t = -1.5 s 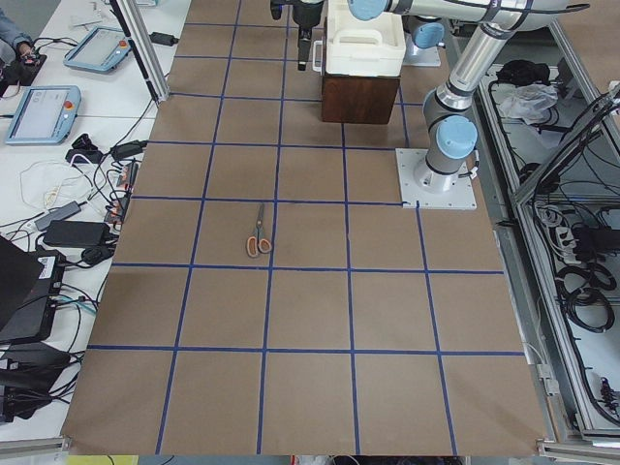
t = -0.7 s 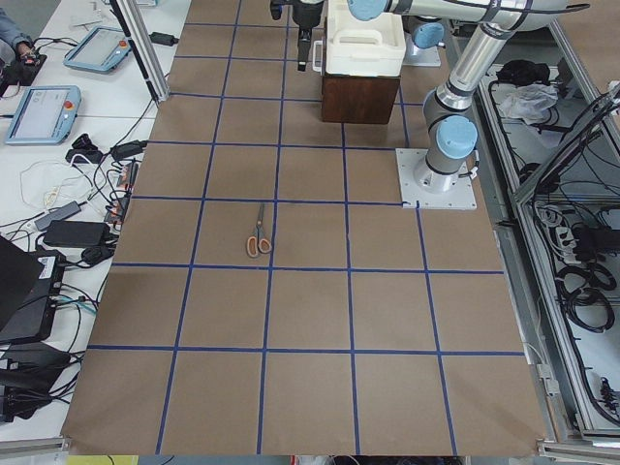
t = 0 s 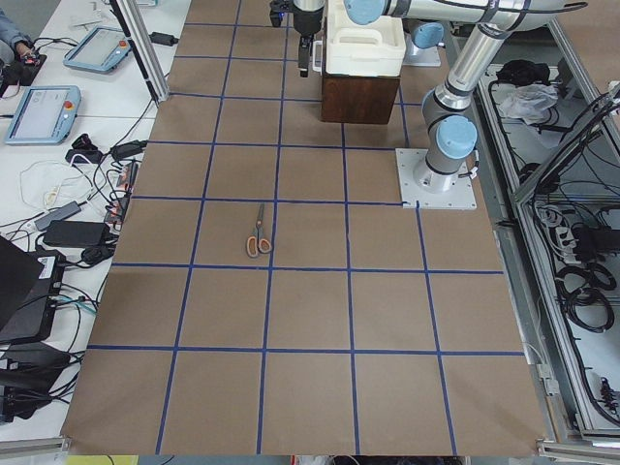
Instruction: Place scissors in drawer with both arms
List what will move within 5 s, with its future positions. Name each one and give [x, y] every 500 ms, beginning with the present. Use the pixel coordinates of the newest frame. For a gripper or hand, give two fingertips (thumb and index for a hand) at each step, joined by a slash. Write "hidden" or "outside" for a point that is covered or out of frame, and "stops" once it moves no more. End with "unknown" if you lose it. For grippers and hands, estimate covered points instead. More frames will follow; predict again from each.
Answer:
robot's left gripper: [304, 78]/[307, 58] [284, 107]/[296, 88] [258, 153]/[281, 140] [237, 190]/[265, 187] [229, 207]/[254, 211] [230, 217]/[255, 221] [232, 221]/[258, 223] [235, 221]/[261, 224] [237, 222]/[262, 225] [243, 224]/[268, 227] [248, 229]/[273, 231]
robot's right gripper: outside outside [280, 12]/[301, 4] [284, 38]/[307, 31] [288, 51]/[310, 45] [293, 57]/[314, 51] [298, 61]/[319, 53] [300, 63]/[321, 56] [302, 66]/[322, 57] stops

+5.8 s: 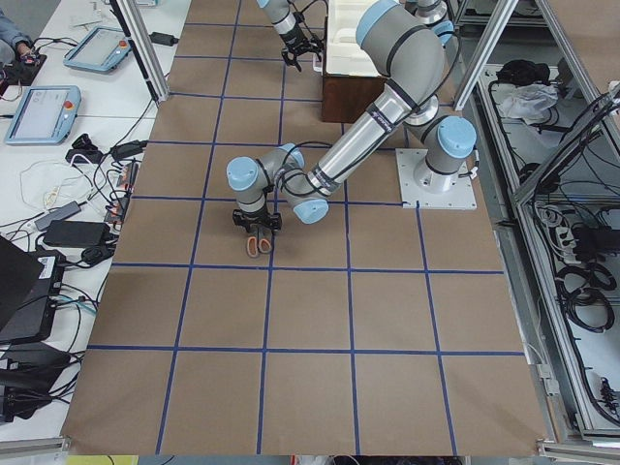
orange-handled scissors: [259, 235] [258, 236] [258, 236] [257, 235] [255, 231] [256, 203] [256, 174] [262, 149] [271, 128] [280, 106] [286, 97]
wooden drawer with white handle: [345, 64] [342, 64] [339, 64] [334, 64] [328, 64] [321, 64] [313, 64] [307, 64] [303, 63] [298, 63] [296, 63]
robot's left gripper: [250, 230]/[274, 232] [251, 230]/[272, 232] [256, 231]/[267, 232] [255, 229]/[264, 231] [253, 226]/[262, 227] [254, 212]/[263, 213] [255, 176]/[265, 178] [259, 133]/[268, 136] [269, 112]/[277, 114] [277, 101]/[286, 102] [284, 94]/[293, 94]
robot's right gripper: [304, 71]/[323, 62] [301, 72]/[320, 63] [294, 71]/[314, 63] [287, 71]/[308, 63] [280, 71]/[301, 64] [275, 70]/[296, 63] [271, 71]/[291, 64] [266, 70]/[286, 63] [261, 71]/[281, 64] [257, 71]/[278, 64] [252, 70]/[273, 64]

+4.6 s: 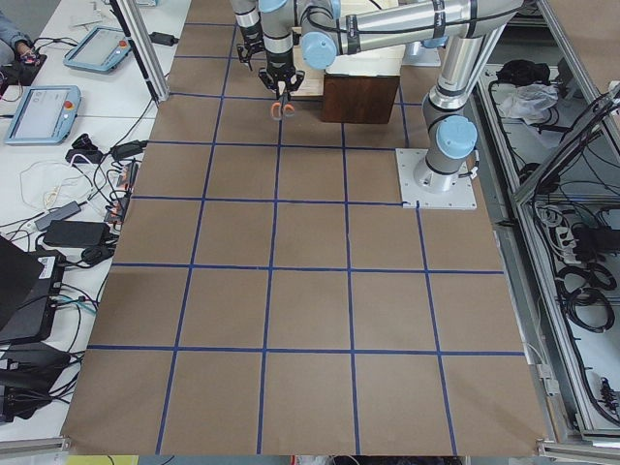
orange-handled scissors: [283, 101] [287, 95] [292, 89] [295, 84] [296, 80] [298, 71] [298, 63] [298, 55] stops
robot's left gripper: [280, 99]/[289, 100] [285, 93]/[294, 93] [288, 89]/[297, 89] [290, 85]/[299, 85] [291, 83]/[300, 82] [292, 72]/[301, 71] [292, 60]/[300, 59] [292, 55]/[300, 54] [295, 54]/[302, 54] stops
robot's right gripper: [255, 71]/[276, 65] [251, 69]/[272, 63] [249, 68]/[271, 62] [252, 57]/[274, 51] [255, 31]/[276, 23] outside outside outside stops

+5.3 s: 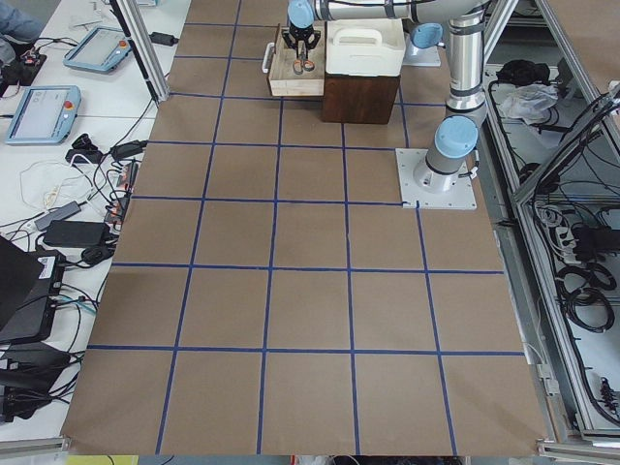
robot's left gripper: [299, 58]/[306, 58] [302, 62]/[309, 62] [303, 65]/[311, 65] [303, 66]/[311, 66] [295, 61]/[315, 61] [282, 48]/[306, 48] [275, 53]/[301, 50] [273, 69]/[293, 56] [285, 70]/[292, 52] [299, 64]/[300, 46] [303, 68]/[302, 50]

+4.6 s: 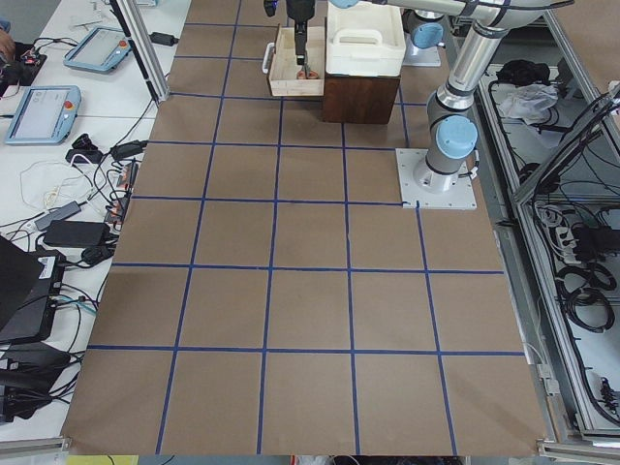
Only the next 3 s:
operator's hand: [5, 60]/[13, 58] [14, 58]/[22, 56] [23, 56]/[31, 54] [25, 53]/[33, 51] stops

